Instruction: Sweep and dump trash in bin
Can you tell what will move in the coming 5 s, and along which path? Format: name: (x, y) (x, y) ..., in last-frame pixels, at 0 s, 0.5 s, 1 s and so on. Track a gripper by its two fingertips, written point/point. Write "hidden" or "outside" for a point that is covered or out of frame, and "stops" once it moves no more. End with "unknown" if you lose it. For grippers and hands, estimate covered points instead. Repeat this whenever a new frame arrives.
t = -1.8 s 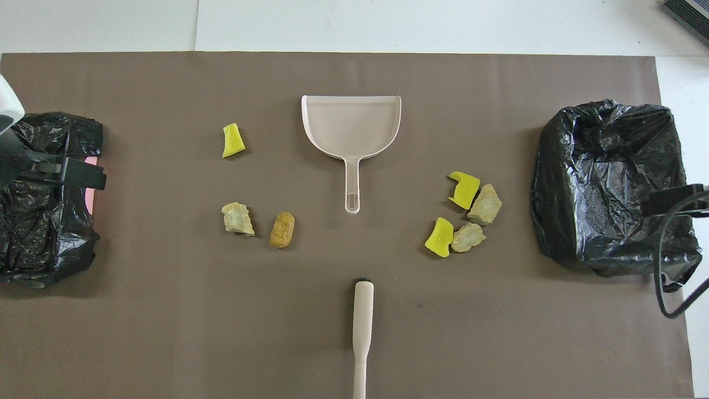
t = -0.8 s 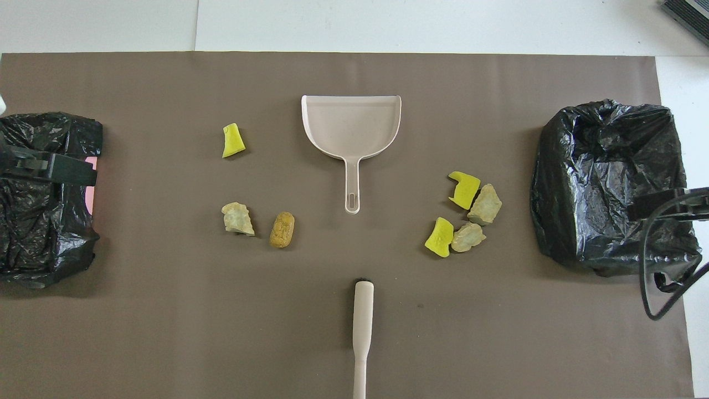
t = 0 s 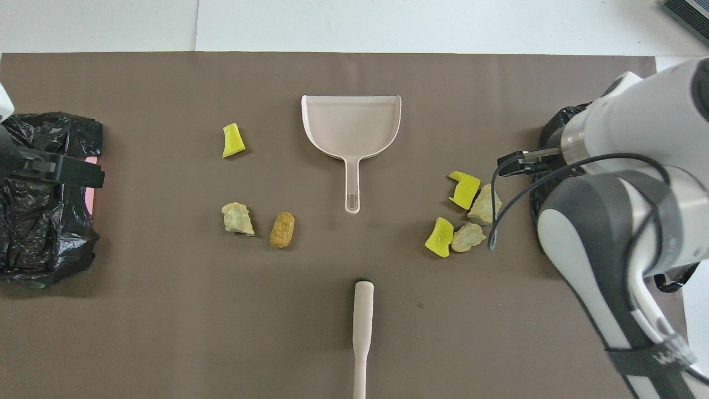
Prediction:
beige dustpan: (351, 140) (351, 140) (351, 140) (351, 140) (351, 140) (352, 139) (360, 132) (384, 125) (391, 160) (386, 198) (357, 214)
beige hand brush: (362, 342) (362, 342) (362, 342) (362, 342) (362, 342) (362, 342) (362, 342) (361, 341) (341, 326) (238, 276) (206, 266)
robot's left gripper: (103, 181)/(36, 171) (212, 280)/(151, 265) (304, 343)/(251, 333) (361, 372)/(314, 364) (376, 382)/(332, 376) (372, 389)/(329, 383) (369, 390)/(336, 387) (364, 383)/(352, 382) (320, 359)/(307, 360) (245, 307)/(232, 311) (215, 298)/(202, 301)
robot's right gripper: (531, 158)/(482, 163) (441, 162)/(399, 159) (393, 162)/(353, 161) (382, 167)/(342, 167) (369, 176)/(337, 177) (367, 181)/(354, 183) (418, 155)/(405, 162) (455, 167)/(449, 180) (469, 189)/(465, 203) (446, 203)/(444, 217) (411, 222)/(409, 236)

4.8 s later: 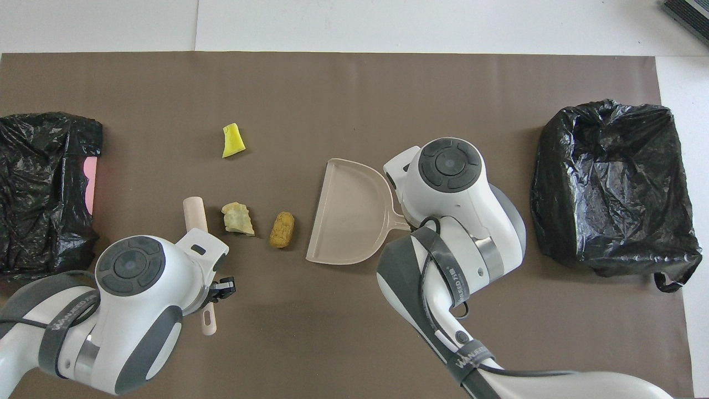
beige dustpan: (360, 213) (349, 217) (345, 217) (345, 217) (345, 217) (345, 217) (345, 217) (345, 217) (346, 216) (368, 200) (396, 188)
beige hand brush: (202, 266) (217, 267) (292, 280) (266, 228) (229, 184) (203, 165) (212, 176) (269, 212) (300, 232) (282, 225) (280, 234)
small yellow sponge wedge: (233, 140) (233, 140) (233, 140) (233, 140) (233, 140) (233, 140) (252, 153) (305, 189) (336, 205) (360, 186) (387, 174)
pale food chunk: (237, 218) (237, 218) (317, 237) (313, 223) (314, 223) (314, 223) (314, 224) (314, 227) (330, 232) (351, 213) (376, 202)
brown nugget: (282, 229) (282, 229) (338, 231) (341, 231) (341, 231) (341, 231) (341, 231) (341, 231) (354, 233) (376, 219) (403, 210)
robot's left gripper: (212, 297)/(200, 301) (240, 301)/(228, 303) (299, 314)/(286, 314) (278, 265)/(266, 265) (222, 210)/(210, 209) (158, 181)/(146, 177) (207, 213)/(197, 209) (279, 258)/(269, 253) (289, 257)/(278, 254) (283, 259)/(271, 259) (294, 298)/(282, 298)
robot's right gripper: (417, 218)/(414, 232) (401, 224)/(398, 237) (400, 223)/(396, 237) (400, 223)/(396, 237) (400, 223)/(396, 237) (400, 223)/(396, 237) (399, 223)/(396, 237) (399, 223)/(396, 237) (401, 223)/(398, 237) (429, 211)/(424, 225) (526, 184)/(520, 198)

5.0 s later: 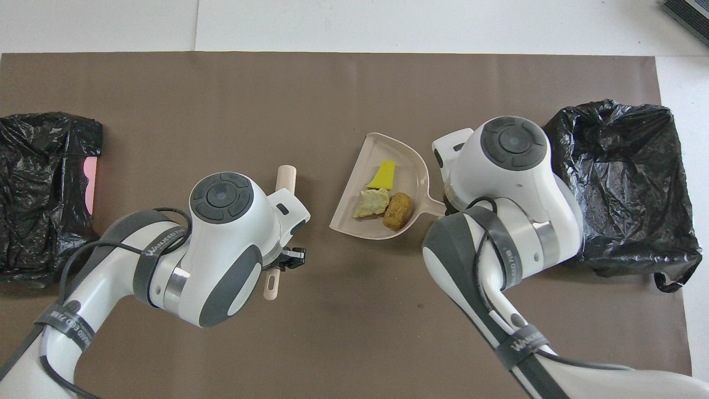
beige dustpan: (391, 190) (568, 150) (656, 186) (671, 196) (678, 197) (674, 191) (651, 182) (566, 164) (455, 153) (374, 144) (324, 145)
beige hand brush: (279, 232) (311, 321) (323, 344) stops
small yellow sponge wedge: (382, 175) (559, 135) (635, 162) (643, 170) (641, 177) (635, 181) stops
pale food chunk: (371, 203) (542, 163) (621, 194) (630, 205) (602, 199) (606, 199) (607, 199) hidden hidden (607, 199) (607, 199)
brown nugget: (398, 211) (570, 178) (658, 204) (674, 208) (622, 218) (624, 219) (624, 219) hidden hidden (624, 219) (624, 219)
robot's left gripper: (293, 295)/(281, 296) (321, 368)/(308, 369) (335, 391)/(323, 392) (342, 384)/(307, 389) (338, 318)/(289, 319) (246, 248)/(186, 241) (110, 222)/(37, 211) (81, 200)/(10, 190) (66, 206)/outside stops
robot's right gripper: (523, 185)/(516, 199) (653, 179)/(644, 192) outside outside outside outside outside (650, 161)/(645, 180) (506, 190)/(493, 202) (393, 196)/(378, 199) (327, 192)/(313, 192)

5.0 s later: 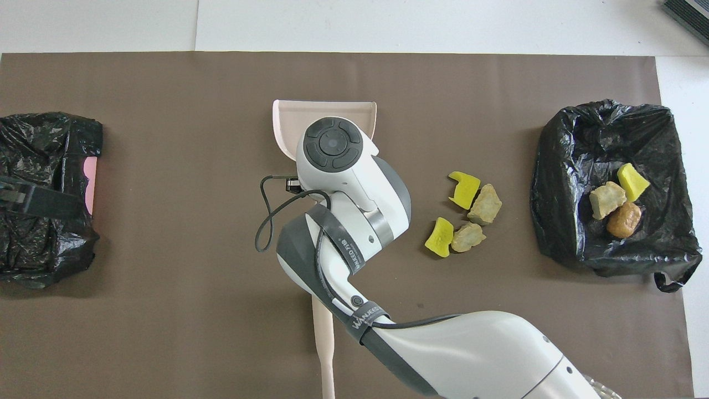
beige dustpan: (325, 145) (315, 156) (315, 156) (315, 156) (315, 156) (315, 156) (315, 156) (315, 156) (316, 154) (319, 150) (325, 162)
beige hand brush: (325, 346) (325, 346) (325, 346) (325, 346) (325, 346) (325, 346) (325, 346) (331, 342) (436, 292) (500, 240) (505, 219)
robot's left gripper: (69, 209)/outside (71, 210)/outside (73, 211)/(1, 196) (93, 210)/(22, 193) (181, 189)/(115, 175) (305, 177)/(255, 173) (334, 197)/(292, 194) (330, 201)/(291, 198) (318, 203)/(304, 202) (307, 204)/(293, 200) (276, 231)/(267, 219)
robot's right gripper: (328, 192)/(314, 191) (323, 196)/(296, 195) (335, 225)/(288, 226) (340, 320)/(293, 328) (347, 375)/(303, 383) (349, 393)/outside (337, 395)/(325, 397) (368, 378)/(356, 381) (459, 334)/(446, 336) (519, 264)/(506, 266) (528, 232)/(516, 235)

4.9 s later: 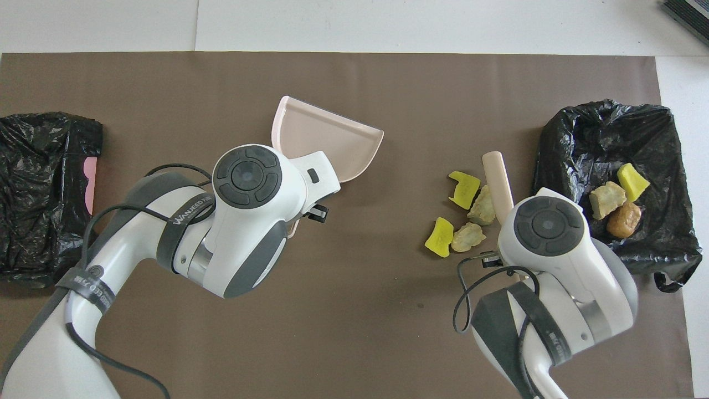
beige dustpan: (322, 150) (338, 220) (347, 230) (348, 249) (348, 253) (348, 253) (348, 253) (348, 253) (348, 253) (347, 252) (344, 249)
beige hand brush: (507, 219) (494, 214) (464, 223) (487, 245) (447, 258) (388, 256) (414, 262) (466, 288) (440, 279) (387, 262) (410, 255)
notched yellow sponge scrap: (464, 190) (464, 190) (438, 205) (423, 207) (400, 204) (366, 196) (359, 202) (376, 197) stops
angular beige food chunk: (485, 205) (485, 207) (461, 220) (452, 222) (420, 226) (364, 222) (365, 228) (374, 235) (374, 235) (353, 223) (348, 221)
curved yellow sponge scrap: (440, 237) (440, 237) (428, 245) (424, 248) (401, 258) (371, 266) (377, 270) (380, 278) (380, 278) (355, 277) (353, 277)
rounded beige food chunk: (468, 237) (468, 237) (453, 253) (451, 257) (439, 259) hidden hidden (431, 268) (419, 265) (364, 249) (361, 245)
robot's left gripper: (278, 226)/(267, 216) (280, 254)/(273, 241) (285, 272)/(280, 258) stops
robot's right gripper: (525, 233)/(512, 236) (506, 244)/(494, 246) (481, 249)/(469, 250) (518, 275)/(505, 277) (466, 290)/(454, 292) (393, 292)/(382, 293) (427, 303)/(414, 303) (486, 330)/(473, 332) (454, 317)/(442, 318) (389, 300)/(377, 300) (424, 293)/(412, 295)

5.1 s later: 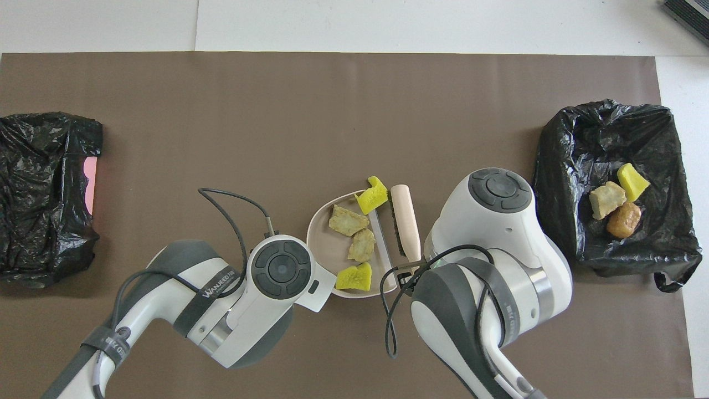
beige dustpan: (343, 248) (342, 245) (342, 245) (342, 245) (330, 233) (265, 206) (133, 184) (30, 181) (2, 184) (0, 211) hidden
beige hand brush: (413, 254) (430, 208) (406, 213) (403, 232) (437, 225) (416, 257) (370, 283) (355, 293) stops
notched yellow sponge scrap: (371, 195) (371, 194) (367, 199) (354, 214) (346, 198) (299, 168) (178, 144) (51, 142) (8, 153) (12, 155) (8, 180)
angular beige food chunk: (348, 221) (346, 218) (342, 222) (333, 232) (324, 215) (268, 182) (141, 157) (25, 157) hidden hidden hidden
curved yellow sponge scrap: (353, 277) (352, 275) (352, 275) (353, 277) (342, 265) (276, 245) (149, 227) (28, 229) hidden hidden hidden
rounded beige food chunk: (361, 245) (361, 244) (361, 244) (361, 248) (350, 237) (291, 213) (165, 192) (39, 191) (0, 194) hidden (29, 207)
robot's left gripper: (280, 273)/(277, 259) (279, 272)/(275, 258) (279, 272)/(275, 258) (279, 272)/(275, 258) (267, 259)/(263, 245) (193, 223)/(192, 207) (34, 200)/(33, 182) outside outside outside outside
robot's right gripper: (428, 291)/(416, 294) (455, 241)/(444, 247) (430, 238)/(421, 245) (429, 262)/(419, 269) (461, 256)/(448, 260) (428, 297)/(415, 297) (376, 327)/(363, 327) (360, 337)/(348, 337) (358, 339)/(346, 339) (372, 316)/(331, 317) (424, 236)/(378, 235)

